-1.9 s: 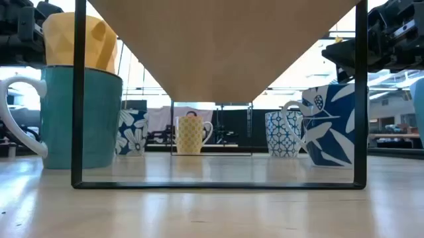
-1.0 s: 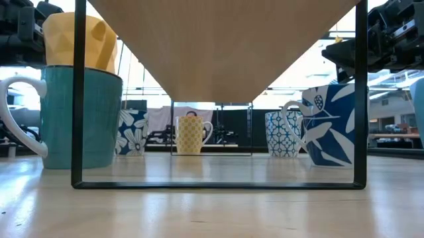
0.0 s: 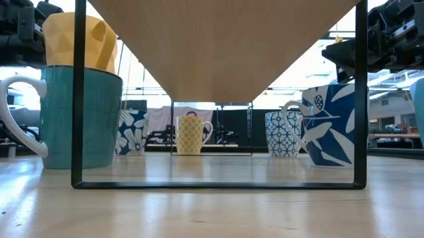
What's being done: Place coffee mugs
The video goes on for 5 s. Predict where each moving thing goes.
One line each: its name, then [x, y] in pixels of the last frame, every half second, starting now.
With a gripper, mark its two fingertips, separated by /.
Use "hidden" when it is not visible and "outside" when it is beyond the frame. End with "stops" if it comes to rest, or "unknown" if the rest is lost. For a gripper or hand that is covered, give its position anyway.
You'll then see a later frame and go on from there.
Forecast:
right gripper: [322, 53]/[327, 52] [321, 51]/[327, 49] [318, 46]/[329, 47] [314, 40]/[332, 46] [310, 34]/[335, 44] [308, 57]/[331, 65] [307, 80]/[327, 86] [305, 103]/[323, 107] [302, 109]/[317, 113] [299, 115]/[310, 118] [296, 122]/[303, 124]

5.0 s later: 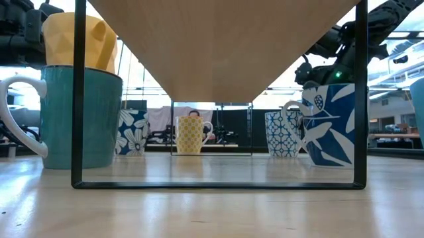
blue and white geometric patterned mug: [284, 134] [284, 117] [285, 100] [282, 69] hidden hidden hidden hidden hidden hidden hidden
right gripper: [296, 122]/[303, 124] [296, 104]/[303, 106] [297, 86]/[303, 88] [296, 52]/[302, 54] outside outside outside outside outside outside outside

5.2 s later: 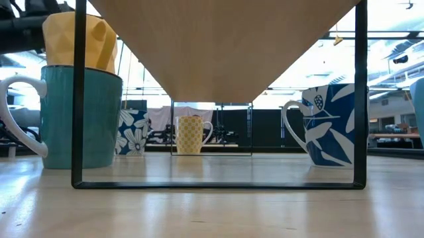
left gripper: [103, 45]/[93, 45] [122, 25]/[107, 25] [130, 20]/[112, 20] [150, 36]/[129, 36] [173, 60]/[150, 60] [183, 91]/[166, 93] [184, 109]/[173, 113] [183, 118]/[173, 123] [182, 124]/[172, 127] [177, 126]/[172, 127] [175, 122]/[170, 124]

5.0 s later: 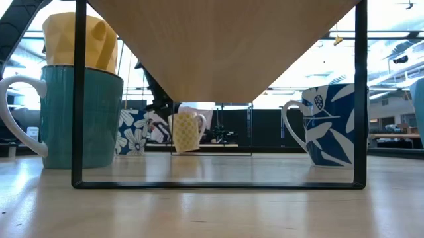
yellow patterned mug with white handle: [186, 132] [183, 97] hidden hidden hidden hidden hidden hidden hidden hidden hidden
left gripper: [175, 124]/[170, 126] [172, 93]/[167, 95] [161, 55]/[156, 57] outside outside outside outside outside outside outside outside

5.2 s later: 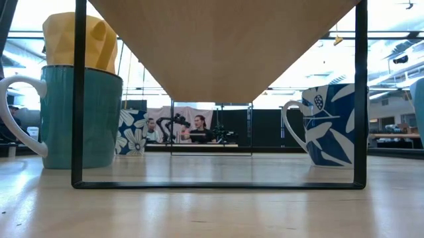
left gripper: outside outside outside outside [123, 40]/[96, 39] [124, 61]/[96, 58] [124, 82]/[96, 77] [121, 95]/[98, 94] [119, 105]/[101, 105] [117, 111]/[104, 112] [116, 117]/[106, 118]

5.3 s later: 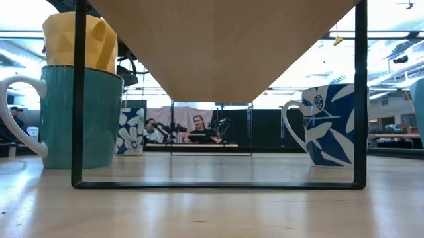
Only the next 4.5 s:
blue mug with white flowers: [126, 132] [125, 125] [125, 109] [126, 104] [125, 66] hidden hidden hidden hidden hidden
left gripper: [115, 120]/[108, 122] [115, 114]/[107, 115] [115, 97]/[107, 99] [115, 91]/[108, 93] [114, 53]/[106, 54] outside outside outside outside outside

